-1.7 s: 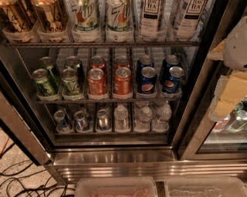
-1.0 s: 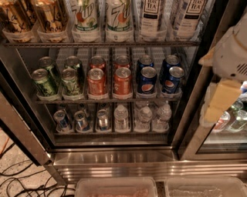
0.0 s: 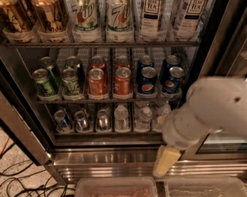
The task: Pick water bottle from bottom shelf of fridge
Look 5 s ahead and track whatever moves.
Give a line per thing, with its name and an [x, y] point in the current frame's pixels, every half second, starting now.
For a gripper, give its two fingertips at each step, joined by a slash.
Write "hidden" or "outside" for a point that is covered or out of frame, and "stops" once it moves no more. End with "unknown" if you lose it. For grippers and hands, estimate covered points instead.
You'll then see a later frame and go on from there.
robot gripper: [157, 175]/[157, 119] [138, 183]/[145, 132] [129, 180]/[142, 134] [124, 172]/[145, 130] [120, 165]/[147, 127] [115, 150]/[149, 118] [114, 145]/[149, 117] [114, 144]/[150, 119] [117, 145]/[156, 124] [123, 148]/[161, 129] [126, 146]/[161, 131]

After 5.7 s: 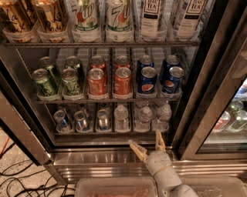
robot gripper: [129, 141]/[158, 130] [137, 137]/[149, 132] [133, 139]/[152, 132] [128, 141]/[157, 129] [130, 136]/[155, 127] [133, 132]/[155, 124] [132, 128]/[154, 120] [133, 124]/[154, 117] [135, 121]/[152, 115] stops

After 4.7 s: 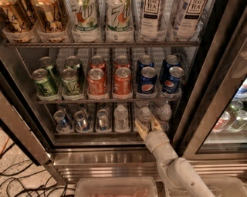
clear water bottle: [144, 119] [143, 118] [144, 117] [143, 118] [143, 119] [143, 118] [140, 117] [140, 118] [138, 123] [137, 128] [136, 131]
robot gripper: [136, 120]/[152, 116] [135, 120]/[152, 115] [136, 119]/[153, 113] [136, 119]/[152, 113] [135, 119]/[152, 113] [134, 119]/[151, 112] [132, 117]/[149, 108] [131, 120]/[147, 110] [130, 127]/[145, 113] [129, 134]/[143, 117] [130, 138]/[143, 119]

